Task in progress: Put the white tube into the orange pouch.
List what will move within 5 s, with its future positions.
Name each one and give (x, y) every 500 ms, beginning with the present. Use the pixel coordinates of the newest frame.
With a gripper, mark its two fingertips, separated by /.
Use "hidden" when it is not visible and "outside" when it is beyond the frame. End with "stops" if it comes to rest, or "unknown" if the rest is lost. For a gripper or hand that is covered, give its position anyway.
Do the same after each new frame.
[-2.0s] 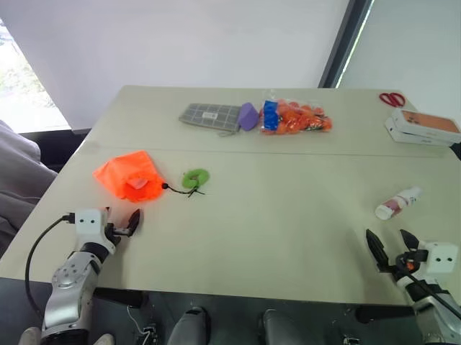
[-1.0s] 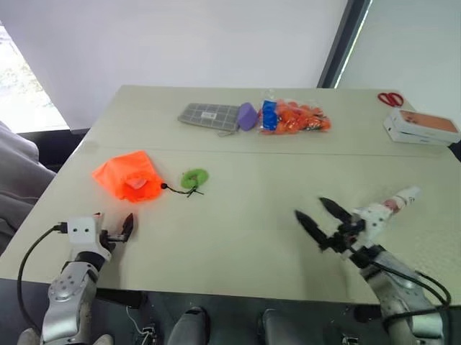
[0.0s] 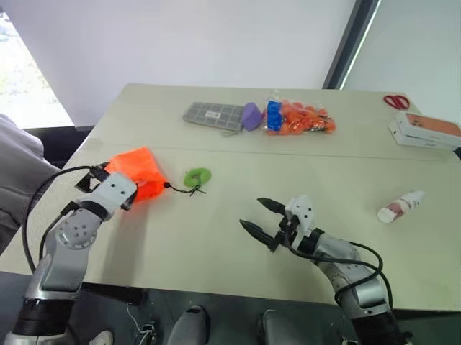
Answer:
orange drawstring pouch: (130, 176) (130, 176) (133, 175) (175, 175) (227, 175) (229, 187) (228, 188) (230, 188) stops
white tube: (397, 203) (397, 203) (397, 203) (397, 203) (397, 203) (397, 203) hidden (374, 192) (326, 166) (295, 189) (265, 211)
green pull ring: (195, 178) (195, 178) (195, 178) (223, 183) (257, 189) (264, 201) stops
left gripper: (115, 162)/(142, 188) (127, 160)/(152, 185) (140, 167)/(149, 178) (180, 166)/(185, 173) (226, 161)/(230, 166) (215, 192)/(218, 196) (216, 195)/(219, 198) (221, 190)/(224, 193) (226, 188)/(229, 190) (229, 188)/(232, 192) (233, 189)/(236, 193)
right gripper: (239, 220)/(256, 199) (242, 221)/(260, 201) (241, 217)/(260, 197) (263, 200)/(287, 184) (289, 178)/(318, 167) (340, 181)/(373, 180) (372, 196)/(397, 201) (364, 198)/(378, 202) (326, 185)/(344, 185) (301, 208)/(316, 203) (275, 230)/(289, 222)

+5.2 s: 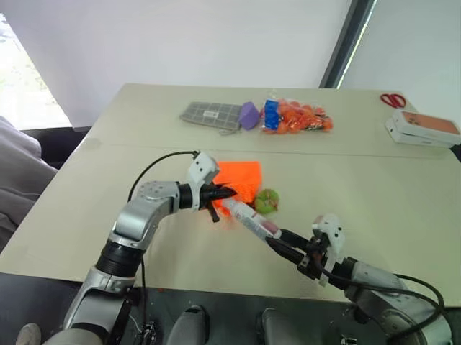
orange drawstring pouch: (233, 187) (233, 189) (231, 191) (224, 194) (218, 198) (222, 198) (225, 197) (226, 197) stops
white tube: (253, 220) (249, 204) hidden hidden hidden hidden hidden hidden hidden hidden hidden
green pull ring: (267, 201) (265, 200) (265, 202) (263, 204) (261, 206) (269, 192) (276, 178) (278, 165) (273, 166) (278, 167) (295, 168)
left gripper: (234, 190)/(237, 193) (245, 200)/(247, 203) (245, 207)/(246, 209) (224, 211)/(226, 213) (200, 215)/(202, 217) (205, 202)/(213, 212) (211, 189)/(223, 207) (217, 180)/(232, 202) (228, 181)/(240, 204) (241, 186)/(248, 211) (252, 193)/(255, 220)
right gripper: (265, 239)/(278, 229) (255, 217)/(267, 210) (243, 210)/(255, 197) (251, 211)/(267, 195) (266, 207)/(287, 193) (272, 192)/(288, 182) (279, 177)/(289, 171) (279, 162)/(287, 159) (275, 162)/(283, 159) (280, 163)/(288, 160) (298, 165)/(306, 163)

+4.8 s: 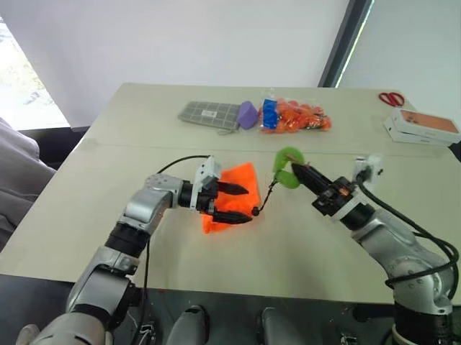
green pull ring: (289, 167) (305, 168) (302, 169) (299, 161) (297, 160) (295, 161) (292, 162) (291, 160) (285, 155) (282, 152) (281, 150)
left gripper: (249, 192)/(253, 219) (256, 195)/(259, 222) (256, 197)/(260, 223) (256, 196)/(263, 223) (257, 197)/(262, 218) (257, 202)/(260, 212) (256, 204)/(258, 209) (254, 195)/(259, 210) (251, 189)/(259, 205) (251, 189)/(258, 203) (253, 192)/(256, 201)
right gripper: (291, 164)/(299, 162) (308, 166)/(316, 165) (305, 167)/(313, 165) (302, 158)/(311, 157) (300, 156)/(308, 154) (297, 157)/(305, 155) (294, 158)/(302, 156) (293, 156)/(301, 154) (287, 152)/(296, 150) (284, 149)/(293, 148) (284, 147)/(292, 146)

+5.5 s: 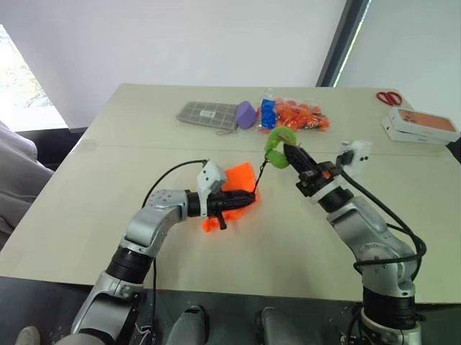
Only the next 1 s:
green pull ring: (280, 147) (296, 153) (317, 160)
left gripper: (254, 194)/(255, 198) (246, 203)/(246, 208) (235, 213)/(235, 219)
right gripper: (283, 144)/(292, 144) (297, 154)/(305, 151) (315, 165)/(323, 158)

